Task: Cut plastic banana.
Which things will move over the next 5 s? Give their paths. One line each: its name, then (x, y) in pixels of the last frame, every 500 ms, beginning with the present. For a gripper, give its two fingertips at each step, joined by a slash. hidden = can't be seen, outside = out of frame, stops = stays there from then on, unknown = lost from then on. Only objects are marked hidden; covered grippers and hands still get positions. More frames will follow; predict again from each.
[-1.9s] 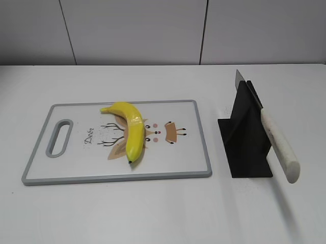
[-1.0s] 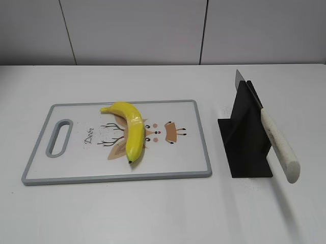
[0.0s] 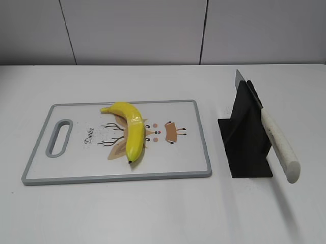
kitchen knife with white handle: (266, 123) (266, 123) (266, 123) (266, 123) (266, 123) (266, 123) (266, 123) (268, 124) (275, 120) (283, 91) (249, 83)
robot's right gripper: outside outside outside (300, 132)/outside (266, 134)/(304, 130) (256, 156)/(289, 154) (259, 159)/(280, 159) (268, 163)/(278, 162) (274, 155)/(285, 155) (283, 114)/(294, 114) (278, 71)/(286, 66)

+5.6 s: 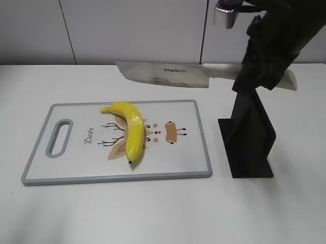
kitchen knife with white handle: (203, 75) (168, 76) (151, 81) (147, 85) (147, 91) (151, 116) (151, 110) (156, 95) (160, 80) (174, 64) (190, 48)
robot's left gripper: outside (28, 31)/(41, 55) (90, 67)/(91, 91) (97, 81)/(97, 89) (102, 100)/(102, 100) (112, 125)/(112, 125) (108, 111)/(108, 111) (101, 80)/(101, 80) (103, 60)/(111, 84) (54, 23)/(78, 42) outside/(1, 72)
robot's right gripper: (237, 92)/(238, 85) (205, 85)/(206, 79) (190, 87)/(188, 81) (181, 93)/(180, 87) (179, 100)/(178, 94) (184, 128)/(184, 123) (186, 113)/(186, 108) (187, 85)/(187, 79) (189, 85)/(189, 80) (194, 71)/(196, 66) (199, 51)/(205, 49)

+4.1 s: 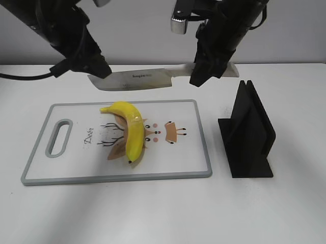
kitchen knife with white handle: (161, 77) (178, 60) (194, 44) (221, 44) (260, 66) (267, 71) (274, 76) (275, 87) (268, 105) (265, 116) (264, 119)
robot's left gripper: (101, 52)/(109, 78) (30, 25)/(58, 39) outside outside outside outside stops
robot's right gripper: (192, 85)/(193, 80) (194, 63)/(198, 58) (200, 52)/(207, 51) (220, 47)/(229, 47) (259, 85)/(269, 86) (268, 88)/(279, 89) (278, 96)/(289, 96) (271, 106)/(282, 106) (265, 130)/(276, 130) (262, 133)/(283, 134) (258, 116)/(300, 114)

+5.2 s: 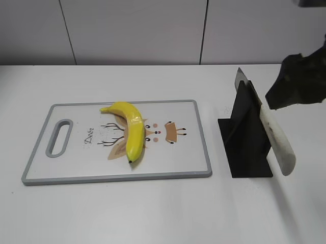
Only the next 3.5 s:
robot's right gripper: (274, 102)/(316, 94) outside outside outside stops

